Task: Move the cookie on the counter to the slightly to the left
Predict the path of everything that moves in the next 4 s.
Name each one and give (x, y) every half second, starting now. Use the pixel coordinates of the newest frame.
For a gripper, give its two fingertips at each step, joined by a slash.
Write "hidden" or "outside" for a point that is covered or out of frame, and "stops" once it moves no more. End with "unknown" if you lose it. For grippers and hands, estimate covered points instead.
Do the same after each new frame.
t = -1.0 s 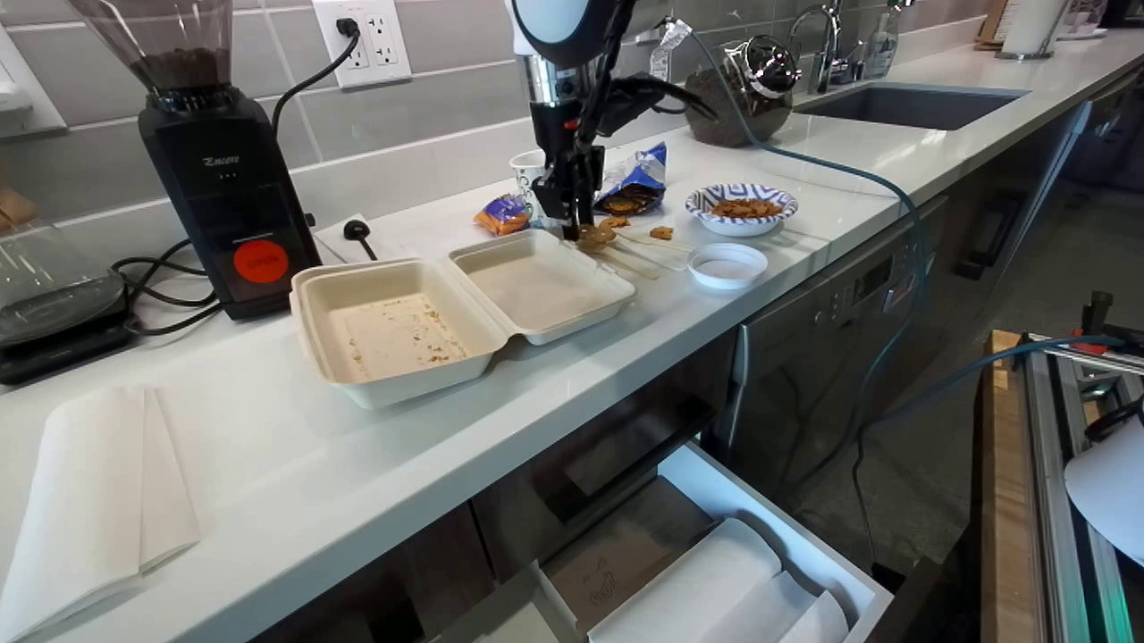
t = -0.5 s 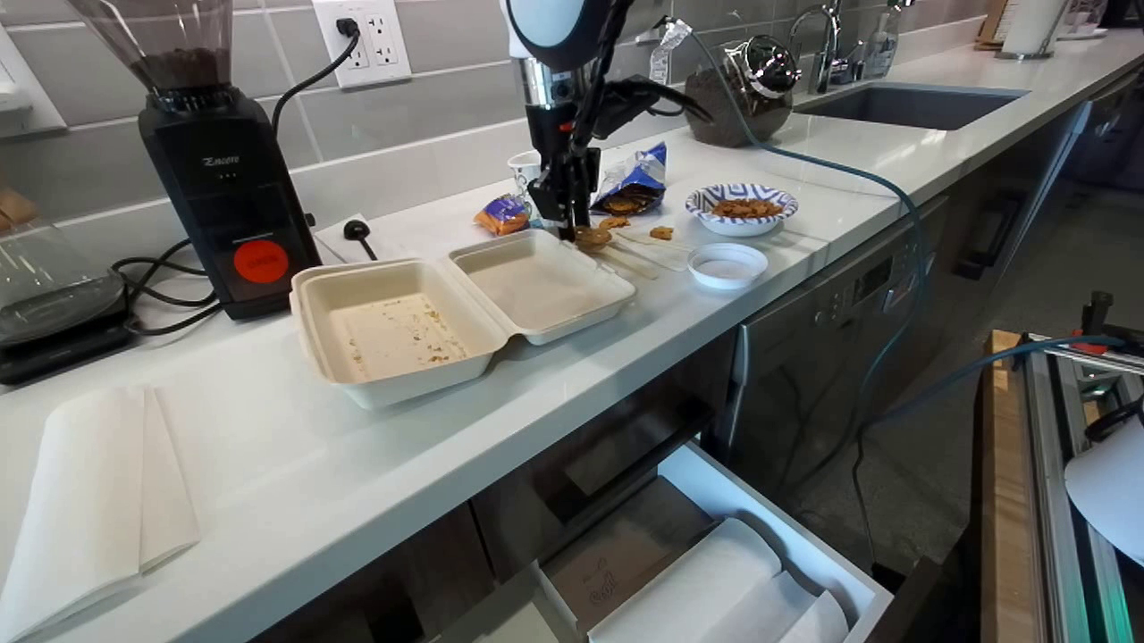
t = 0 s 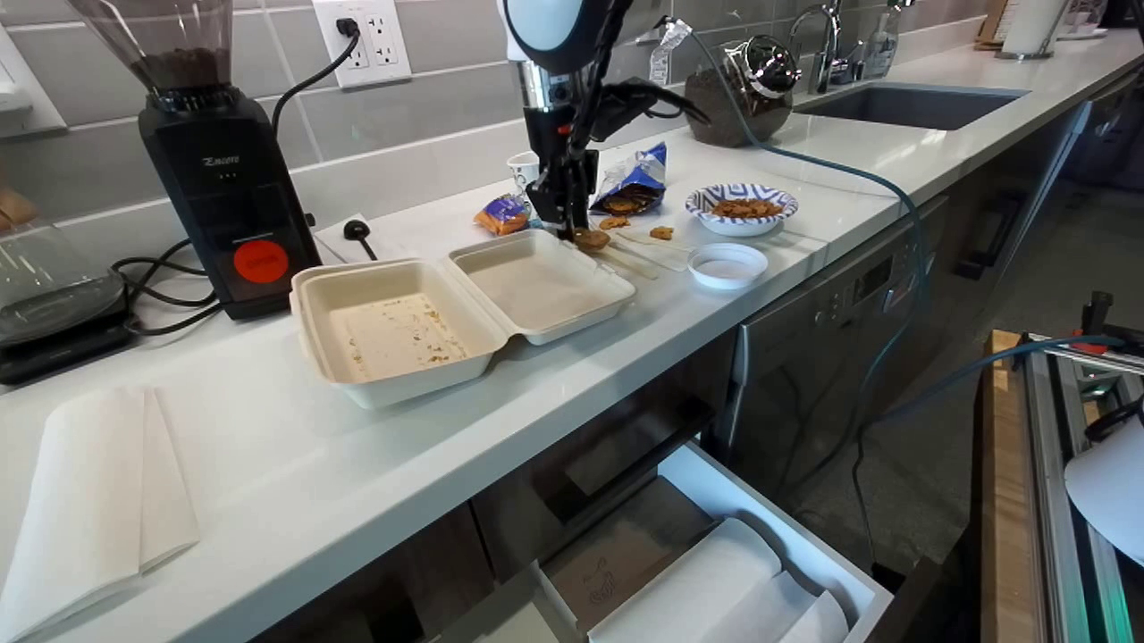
gripper: (581, 229)/(568, 241) (581, 230)/(568, 243) (588, 215)/(558, 244) (590, 215)/(559, 244) (603, 211)/(571, 240) (609, 202)/(575, 230) (625, 189)/(588, 217) (632, 164)/(588, 190) (639, 130)/(591, 154)

